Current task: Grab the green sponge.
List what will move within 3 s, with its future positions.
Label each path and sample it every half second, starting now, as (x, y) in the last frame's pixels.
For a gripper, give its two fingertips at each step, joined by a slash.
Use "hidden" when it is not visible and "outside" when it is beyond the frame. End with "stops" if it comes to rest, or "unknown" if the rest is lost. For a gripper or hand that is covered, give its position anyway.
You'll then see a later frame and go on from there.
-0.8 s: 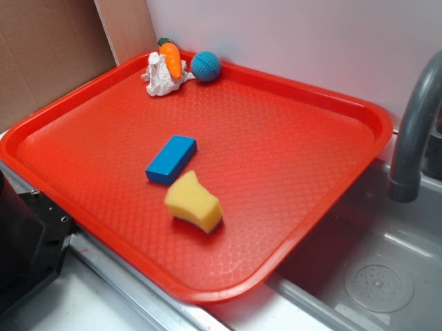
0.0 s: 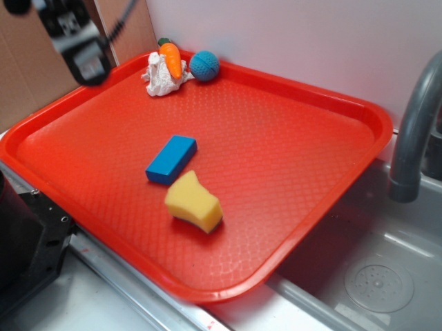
yellow sponge with dark green underside: (194, 203) (194, 203) (194, 203) (195, 203) (197, 205) (117, 108) (69, 50)
robot's right gripper: (91, 44)/(110, 75) (117, 58)/(128, 97) (162, 99)/(150, 142) (204, 157)/(159, 196) (234, 216)/(194, 250) (187, 136)/(175, 162) (48, 26)/(51, 41)

